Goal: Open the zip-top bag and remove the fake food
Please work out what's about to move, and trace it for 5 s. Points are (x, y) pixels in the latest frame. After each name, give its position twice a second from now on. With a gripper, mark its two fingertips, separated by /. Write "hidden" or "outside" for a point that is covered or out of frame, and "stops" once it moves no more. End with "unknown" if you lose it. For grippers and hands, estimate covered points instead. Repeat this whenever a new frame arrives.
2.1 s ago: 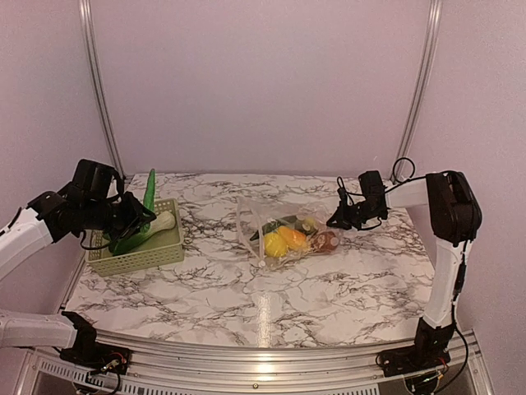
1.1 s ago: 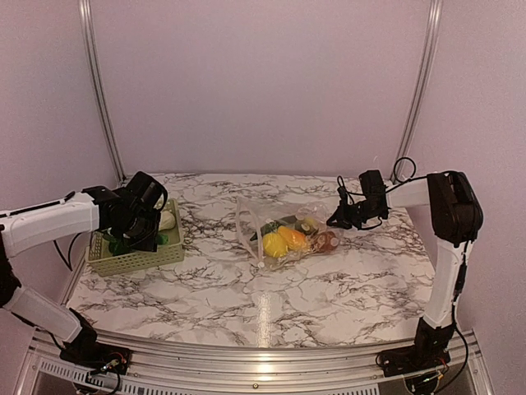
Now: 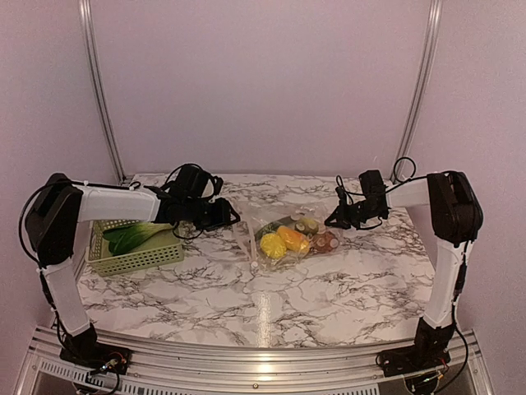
dark green cucumber: (272, 228) (273, 228) (273, 228) (269, 227) (243, 228) (205, 226) (152, 218) (143, 227) (148, 243) stops
robot's left gripper: (229, 222)/(238, 219) (254, 230)/(265, 230) (259, 228)/(274, 232) (257, 237)/(262, 240) (228, 238)/(234, 241) (197, 248)/(203, 249) (137, 233)/(144, 233) (126, 230)/(131, 234) (128, 220)/(142, 231) (185, 214)/(199, 220) (239, 235)/(249, 239)

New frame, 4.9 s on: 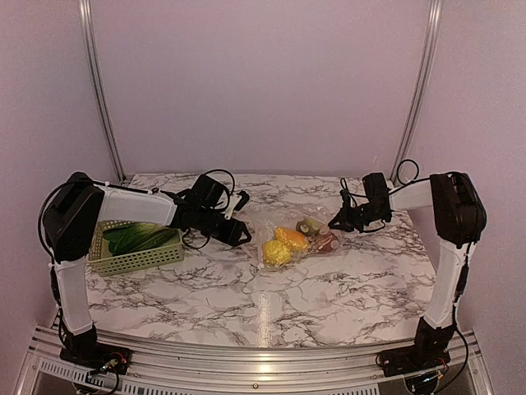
clear zip-top bag: (288, 235) (293, 239) (294, 242) (294, 244) (287, 239) (287, 239) (288, 239) (286, 241) (274, 250) (273, 252) (276, 255)
yellow lemon: (275, 253) (283, 256) (281, 256) (265, 252) (241, 234) (183, 213) (119, 233) (134, 245) (150, 242) hidden hidden
orange mango: (291, 239) (292, 240) (294, 243) (292, 245) (284, 248) (284, 249) (284, 249) (283, 252) (274, 261) (270, 264) (273, 267)
yellow-green apple: (307, 228) (307, 230) (308, 232) (308, 233) (301, 236) (303, 237) (304, 237) (303, 239) (292, 245) (288, 248) (288, 251)
brown potato: (325, 242) (325, 244) (325, 246) (325, 247) (319, 250) (323, 250) (325, 250) (324, 251) (313, 256) (310, 257) (310, 260)
robot's left gripper: (239, 235)/(249, 239) (264, 244)/(276, 251) (277, 253)/(291, 263) (267, 258)/(278, 266) (237, 237)/(250, 240) (190, 226)/(204, 221) (113, 240)/(127, 229) (116, 230)/(138, 216) (191, 231)/(204, 227) (225, 254)/(233, 252) (250, 265)/(261, 269)
robot's right gripper: (330, 226)/(330, 226) (330, 228)/(330, 228) (329, 229)/(329, 229) (330, 231)/(330, 231) (329, 233)/(329, 233) (333, 230)/(333, 230) (334, 230)/(334, 230) (331, 231)/(331, 231) (317, 233)/(317, 233) (312, 236)/(312, 236) (313, 238)/(313, 238)

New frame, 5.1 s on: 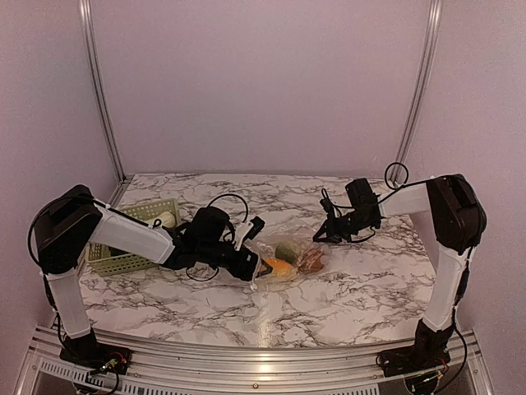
clear zip-top bag: (278, 256) (284, 257) (287, 258) (286, 256) (288, 246) (287, 251) (287, 251) (287, 251) (286, 252) (282, 257) (284, 257)
yellow lemon: hidden hidden (151, 242) (151, 242) hidden hidden (153, 242) (157, 241) (166, 239) hidden (166, 239)
orange mango: (275, 268) (280, 265) (280, 264) (271, 258) (251, 240) (173, 224) (123, 230) (132, 239) (131, 249) stops
brown potato: (311, 261) (312, 262) (314, 261) (316, 260) (319, 259) (325, 259) (325, 259) (325, 259) (324, 260) (319, 262) (319, 262)
robot's left gripper: (259, 262)/(271, 271) (271, 255)/(281, 274) (281, 253)/(289, 273) (254, 267)/(261, 278) (241, 247)/(251, 256) (165, 233)/(178, 231) (113, 252)/(127, 240) (113, 226)/(136, 207) (160, 227)/(183, 218) (237, 260)/(244, 259) (256, 267)/(263, 265)
robot's right gripper: (314, 240)/(314, 240) (314, 240)/(314, 240) (315, 240)/(315, 240) (328, 235)/(328, 235) (328, 240)/(328, 240) (333, 238)/(333, 238) (333, 237)/(333, 237) (332, 237)/(332, 237) (331, 236)/(331, 236) (323, 237)/(325, 238) (325, 220)/(330, 221)

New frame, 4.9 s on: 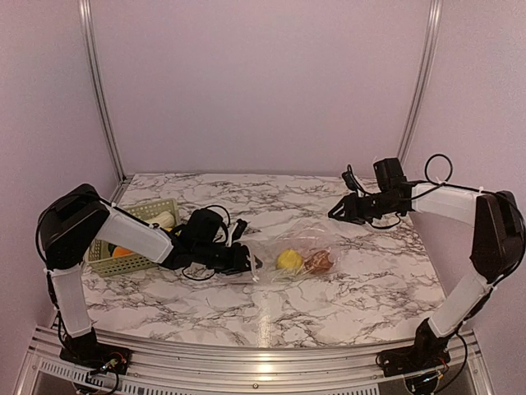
yellow-green apple: (289, 262) (289, 262) (289, 263) (287, 266) (281, 267) (272, 261) (247, 248) (186, 220) (129, 230) (104, 253) (104, 253)
robot's left gripper: (254, 268)/(261, 266) (262, 267)/(272, 262) (273, 264)/(284, 259) (279, 267)/(292, 262) (271, 266)/(279, 264) (263, 261)/(271, 259) (245, 254)/(253, 252) (185, 222)/(193, 217) (116, 231)/(126, 223) (84, 239)/(107, 225) (164, 241)/(175, 235)
robot's right gripper: (328, 216)/(334, 218) (308, 238)/(314, 239) (294, 253)/(297, 253) (294, 255)/(295, 255) (309, 234)/(315, 235) (332, 240)/(342, 244) (332, 250)/(332, 250) (333, 247)/(333, 247) (333, 246)/(333, 246) (332, 243)/(332, 243) (330, 242)/(334, 245)

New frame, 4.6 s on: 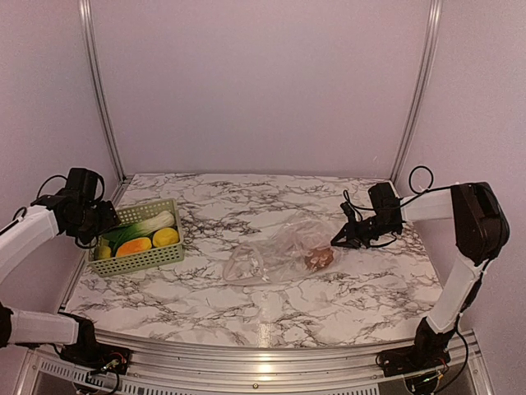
clear zip-top bag: (284, 255) (286, 254) (287, 254) (288, 251) (284, 249) (279, 250) (278, 252) (275, 253) stops
brown potato: (319, 258) (319, 258) (318, 258) (311, 258) (300, 254) (295, 252) (295, 256) (287, 254) (288, 254) (291, 260) (290, 262)
robot's left gripper: (96, 231)/(117, 219) (183, 251)/(193, 246) (246, 263)/(256, 258) (276, 264)/(286, 257) (289, 262)/(302, 253) (272, 271)/(280, 266) (261, 256)/(269, 253) (274, 261)/(289, 257) (280, 268)/(294, 264) (257, 268)/(265, 265) (262, 259)/(270, 256)
robot's right gripper: (332, 243)/(332, 243) (330, 242)/(336, 246) (338, 252)/(346, 257) (327, 260)/(331, 263) (309, 265)/(309, 265) (307, 259)/(307, 259) (313, 261)/(313, 261) (295, 266)/(295, 266) (285, 271)/(285, 271) (303, 270)/(303, 270) (303, 258)/(312, 261)

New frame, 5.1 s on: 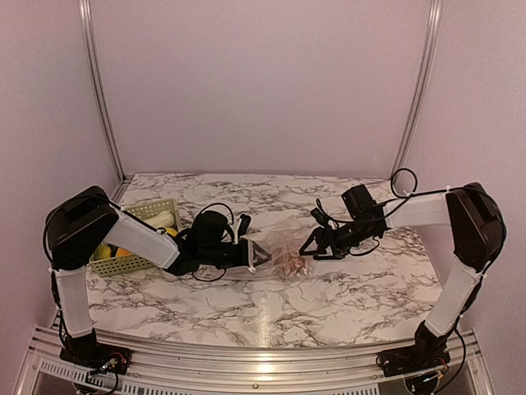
brown potato: (289, 263) (284, 261) (282, 259) (276, 260) (260, 260) (230, 250) (150, 210) (113, 217) (107, 221) hidden hidden
robot's left gripper: (262, 261)/(270, 258) (269, 261)/(279, 257) (271, 264)/(285, 261) (274, 266)/(286, 263) (250, 268)/(261, 266) (233, 260)/(242, 257) (140, 220)/(148, 208) (104, 226)/(114, 213) (101, 229)/(119, 214) (180, 229)/(198, 218) (254, 263)/(272, 254)
robot's right gripper: (300, 253)/(314, 257) (295, 258)/(303, 260) (299, 267)/(299, 267) (293, 268)/(293, 268) (313, 268)/(313, 268) (317, 265)/(317, 265) (321, 261)/(321, 261) (321, 258)/(321, 258) (318, 258)/(323, 260) (322, 253)/(333, 258) (337, 259)/(346, 265)

